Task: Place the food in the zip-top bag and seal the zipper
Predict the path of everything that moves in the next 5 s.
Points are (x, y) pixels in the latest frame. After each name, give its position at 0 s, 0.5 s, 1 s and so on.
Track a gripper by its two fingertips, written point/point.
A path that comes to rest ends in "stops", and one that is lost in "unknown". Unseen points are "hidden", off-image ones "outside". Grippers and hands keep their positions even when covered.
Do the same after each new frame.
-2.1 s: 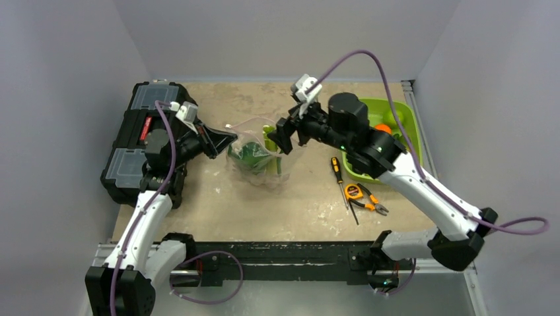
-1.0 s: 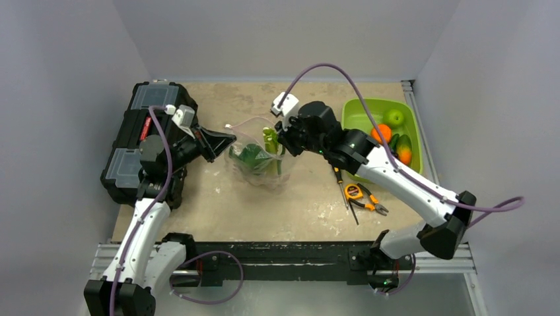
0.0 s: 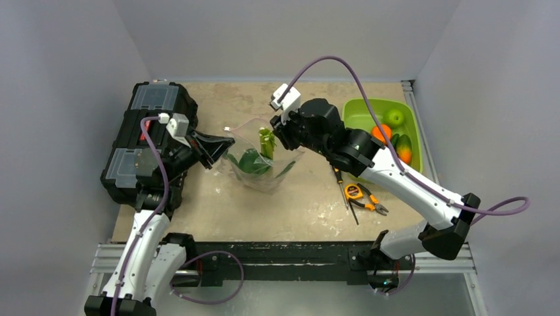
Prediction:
clear zip-top bag: (261, 155) (260, 156) (262, 167) (260, 167) (257, 168) (256, 169) (255, 170) (256, 173) (258, 172) (257, 172) (252, 178)
light green celery stalk: (267, 147) (269, 147) (283, 155) (283, 154) (280, 155) (275, 154) (268, 155) (268, 161) (274, 160) (273, 159) (267, 166)
dark green leafy vegetable: (254, 161) (255, 162) (264, 172) (266, 172) (265, 172) (263, 172) (260, 172) (259, 176) (261, 176) (260, 176) (250, 180)
robot's left gripper: (233, 139)/(233, 139) (232, 140)/(232, 140) (230, 149)/(230, 149) (231, 149)/(231, 149) (231, 149)/(231, 149) (232, 150)/(232, 150) stops
robot's right gripper: (275, 130)/(279, 126) (291, 140)/(291, 140) (300, 140)/(300, 140) (297, 136)/(306, 129) (281, 148)/(292, 144) (274, 144)/(287, 141) (261, 144)/(261, 144) (247, 160)/(247, 160) (275, 148)/(284, 145) (270, 153)/(283, 150) (235, 171)/(235, 170)

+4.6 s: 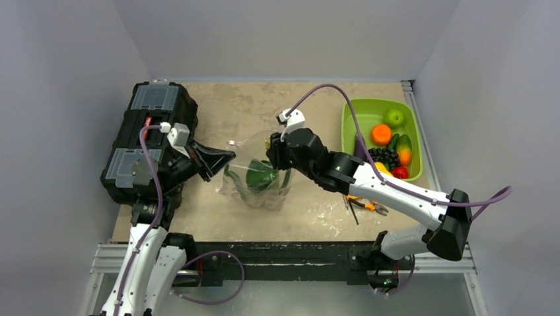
clear zip-top bag: (256, 172) (251, 180) (246, 186) (246, 184) (247, 181) (251, 173) (265, 156) (266, 167) (264, 172) (260, 170) (257, 168)
light green celery stalk: (273, 159) (264, 168) (261, 174) (266, 168) (269, 162) (275, 153) (278, 147) (272, 166) (267, 177) (263, 176) (260, 178)
dark green leafy vegetable: (260, 175) (246, 182) (238, 189) (243, 189) (248, 187) (256, 179) (268, 164) (263, 180) (258, 189) (254, 187) (249, 182)
robot's left gripper: (234, 153)/(234, 153) (235, 154)/(235, 154) (232, 155)/(232, 155) (231, 154)/(231, 154) (231, 154)/(231, 154) (228, 150)/(228, 150) (221, 155)/(229, 154) (208, 135)/(224, 142) (245, 144)/(260, 155) (253, 145)/(253, 145) (252, 140)/(252, 140)
robot's right gripper: (268, 153)/(272, 151) (233, 175)/(234, 174) (246, 170)/(258, 158) (285, 163)/(300, 154) (282, 169)/(288, 164) (291, 139)/(291, 139) (287, 141)/(287, 141) (276, 132)/(276, 132) (270, 137)/(270, 137) (272, 138)/(274, 137) (288, 146)/(300, 144)

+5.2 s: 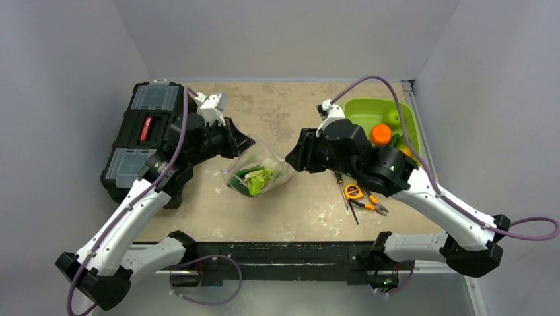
clear zip-top bag: (256, 168) (256, 170) (259, 173) (271, 175) (258, 171) (259, 168) (258, 177) (252, 163) (260, 175) (260, 172) (269, 176)
light green celery stalk: (259, 180) (261, 183) (269, 183) (267, 168) (253, 172) (255, 172) (254, 180) (246, 171) (254, 180) (256, 181) (263, 182)
dark green leafy vegetable: (248, 181) (251, 181) (254, 185) (274, 193) (262, 189) (263, 185) (265, 188) (257, 183) (267, 190) (268, 186) (279, 187)
robot's left gripper: (253, 140)/(253, 140) (258, 144)/(258, 144) (258, 148)/(258, 148) (242, 153)/(242, 153) (242, 165)/(242, 165) (243, 165)/(243, 165) (246, 170)/(246, 170) (239, 159)/(239, 159) (241, 183)/(241, 183) (241, 170)/(245, 172) (235, 178)/(252, 185)
robot's right gripper: (287, 158)/(295, 157) (273, 179)/(285, 179) (282, 174)/(282, 174) (273, 132)/(273, 132) (271, 138)/(271, 138) (265, 132)/(265, 132) (268, 132)/(268, 132) (256, 126)/(256, 126) (263, 140)/(263, 140) (259, 131)/(259, 131) (259, 131)/(259, 131)

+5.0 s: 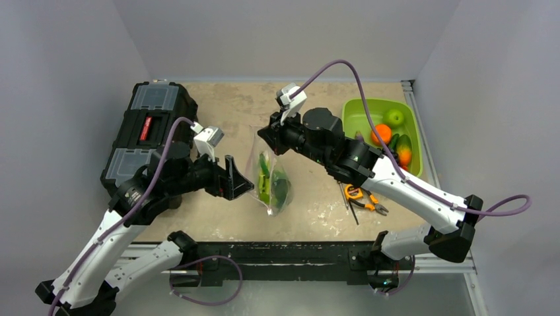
clear zip-top bag: (270, 176) (264, 172) (267, 176) (262, 178) (261, 175) (258, 171) (256, 169) (256, 170) (249, 176) (251, 190) (249, 194)
light green celery stalk: (263, 182) (262, 182) (264, 180) (264, 191) (266, 190) (265, 187) (263, 187) (262, 188) (257, 191) (250, 196) (251, 200)
dark green leafy vegetable: (279, 187) (275, 187) (278, 183) (274, 191) (275, 189) (274, 187) (274, 186) (273, 186) (270, 188) (267, 190) (265, 193)
robot's left gripper: (235, 178)/(253, 185) (242, 181)/(258, 187) (254, 187)/(265, 190) (260, 183)/(260, 183) (258, 178)/(258, 178) (257, 177)/(257, 177) (256, 176)/(256, 176) (254, 177)/(254, 177) (242, 179)/(250, 181) (237, 175)/(243, 187) (266, 184)/(267, 206)
robot's right gripper: (259, 131)/(259, 131) (258, 132)/(258, 132) (252, 137)/(252, 137) (247, 144)/(249, 143) (251, 175)/(270, 154) (266, 229)/(280, 201) (272, 211)/(282, 196) (270, 203)/(272, 200) (271, 202)/(271, 202) (271, 203)/(271, 203) (266, 207)/(266, 207)

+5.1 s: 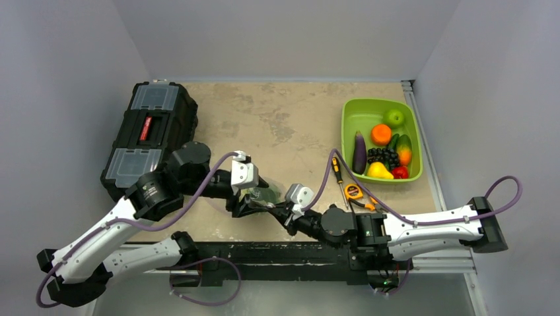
robot's left gripper: (268, 188)/(269, 208) (274, 199)/(273, 207) (272, 206)/(272, 208) (266, 200)/(266, 201) (267, 196)/(267, 197) (268, 198)/(268, 199) (257, 178)/(263, 206) (254, 178)/(260, 198) (259, 190)/(259, 190) (260, 194)/(260, 194) (264, 195)/(264, 195)
robot's right gripper: (266, 208)/(266, 208) (266, 209)/(266, 209) (267, 208)/(267, 208) (269, 201)/(269, 201) (261, 211)/(266, 202) (261, 201)/(261, 201) (263, 195)/(263, 195) (264, 195)/(264, 195) (264, 196)/(264, 195) (265, 195)/(273, 179) (267, 195)/(272, 186)

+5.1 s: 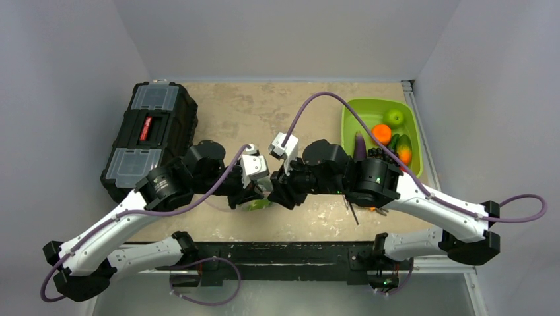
robot's left gripper: (264, 196)/(264, 196) (263, 196)/(263, 196) (262, 196)/(262, 196) (261, 196)/(261, 196) (260, 198)/(260, 198) (259, 199)/(259, 199) (255, 203)/(255, 203) (251, 207)/(251, 207) (252, 206)/(252, 206) (256, 199)/(256, 199) (259, 198)/(259, 198)
robot's right gripper: (269, 196)/(274, 188) (270, 197)/(274, 190) (269, 197)/(271, 193) (268, 192)/(270, 189) (267, 193)/(268, 192) (263, 194)/(263, 193) (254, 196)/(254, 196) (251, 202)/(251, 200) (252, 206)/(252, 205) (258, 215)/(259, 196) (266, 207)/(267, 201)

